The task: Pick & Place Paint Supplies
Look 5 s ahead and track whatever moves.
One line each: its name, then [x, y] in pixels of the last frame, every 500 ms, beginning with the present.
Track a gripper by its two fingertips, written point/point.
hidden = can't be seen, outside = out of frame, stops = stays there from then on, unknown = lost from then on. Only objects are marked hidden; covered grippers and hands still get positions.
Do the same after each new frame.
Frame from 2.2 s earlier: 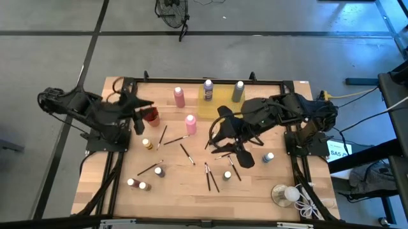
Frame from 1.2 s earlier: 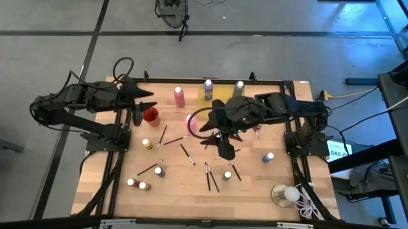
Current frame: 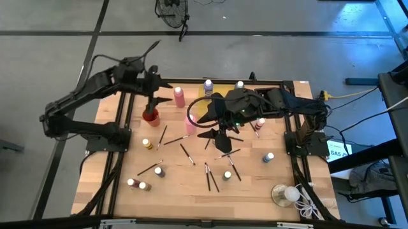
robot's left gripper: [173, 88]/[172, 99] [175, 80]/[176, 90] [178, 84]/[178, 93] [179, 84]/[179, 92] [178, 83]/[178, 91] [178, 84]/[178, 93] [180, 88]/[180, 96] [181, 88]/[180, 96] [180, 89]/[181, 94] [179, 89]/[180, 93] [174, 89]/[175, 93]
robot's right gripper: [198, 137]/[197, 124] [202, 133]/[202, 120] [204, 129]/[205, 117] [206, 130]/[206, 118] [206, 130]/[206, 120] stops

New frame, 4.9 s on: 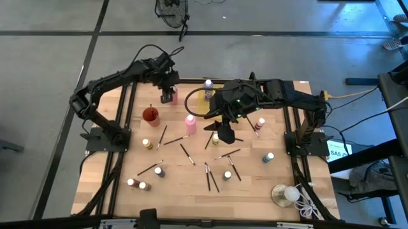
dusty pink paint bottle: [173, 96] [175, 93] [177, 87] [187, 89] [198, 92] [206, 96] [208, 99] stops
robot's left gripper: [175, 88]/[175, 92] [177, 87]/[177, 91] [178, 81]/[178, 86] [185, 82]/[186, 87] [195, 85]/[196, 90] [207, 88]/[207, 93] [209, 93]/[209, 97] [209, 92]/[210, 96] [209, 92]/[210, 96] [208, 91]/[210, 97] [207, 88]/[208, 95]
robot's right gripper: [204, 130]/[204, 119] [203, 131]/[203, 120] [209, 128]/[210, 119] [223, 120]/[227, 113] [231, 118]/[234, 113] stops

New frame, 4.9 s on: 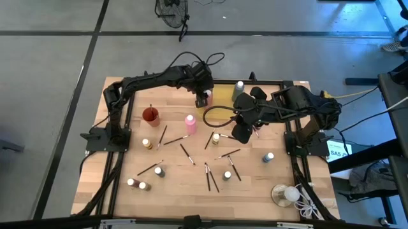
robot's left gripper: [207, 89]/[208, 96] [200, 87]/[202, 94] [188, 78]/[190, 86] [175, 78]/[177, 86] [173, 80]/[175, 88] [161, 88]/[163, 95] [148, 90]/[150, 97] [139, 98]/[141, 105] stops
robot's right gripper: [231, 118]/[234, 113] [231, 119]/[234, 114] [233, 138]/[234, 132] [230, 142]/[232, 137] [230, 146]/[234, 143] [237, 153]/[241, 150] [232, 155]/[237, 152] [225, 152]/[234, 148] [221, 160]/[230, 157] stops

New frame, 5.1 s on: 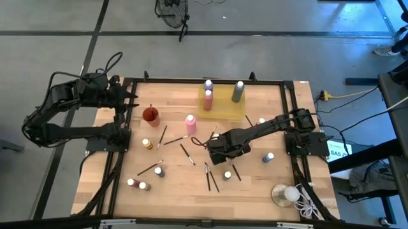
robot's right gripper: [225, 159]/[233, 156] [226, 160]/[234, 157] [225, 157]/[233, 154] [226, 159]/[233, 157] [227, 161]/[234, 159] [227, 160]/[233, 158] [226, 158]/[232, 156] [228, 157]/[231, 156] [228, 156]/[230, 155] [229, 156]/[230, 156] [231, 152]/[231, 152]

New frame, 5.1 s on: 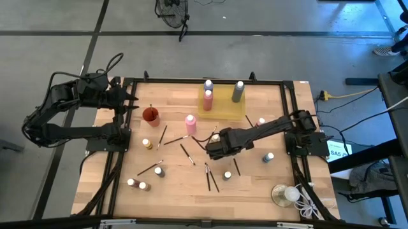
black paintbrush: [235, 163] hidden [179, 111] [174, 105] [172, 105] [172, 106] [173, 107] [173, 108] [173, 109] [159, 105] [152, 103]
robot's left gripper: [139, 100]/[140, 107] [138, 110]/[135, 117] [143, 103]/[140, 110] [161, 100]/[158, 106] [172, 104]/[170, 111] [178, 107]/[175, 115] [177, 108]/[176, 113] [177, 110]/[177, 111] [177, 111]/[177, 112] [161, 104]/[161, 104] [152, 96]/[152, 97]
robot's right gripper: [231, 149]/[231, 149] [208, 123]/[208, 123] [176, 103]/[176, 103] [170, 102]/[170, 102] [169, 102]/[169, 101] [169, 103]/[169, 103] [170, 104]/[170, 104] [170, 106]/[170, 106] [171, 114]/[172, 108] [177, 126]/[178, 118] [183, 137]/[184, 129]

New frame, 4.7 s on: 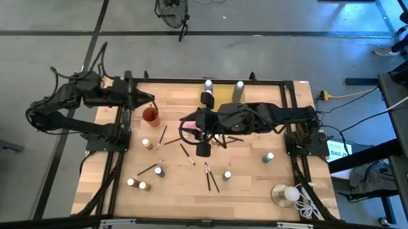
black paintbrush: [154, 103] [150, 103] [147, 102] [145, 107] [145, 108] [148, 109] [150, 112] [151, 113] stops
robot's left gripper: [154, 97]/[154, 98] [148, 94]/[148, 95] [144, 94]/[145, 94] [144, 98]/[145, 98] [143, 99]/[144, 100] [148, 102]/[149, 102] [150, 105]/[151, 105] [150, 105]/[151, 107] [152, 106]/[156, 110] [153, 103]/[157, 107] [149, 92]/[152, 96]
robot's right gripper: [179, 128]/[180, 120] [185, 138]/[185, 130] [185, 127]/[186, 120] [186, 123]/[186, 116] [185, 123]/[185, 115] [184, 122]/[185, 115] [185, 123]/[185, 116] [185, 122]/[186, 114] [185, 122]/[186, 114] [188, 115]/[192, 104] [195, 109]/[202, 97]

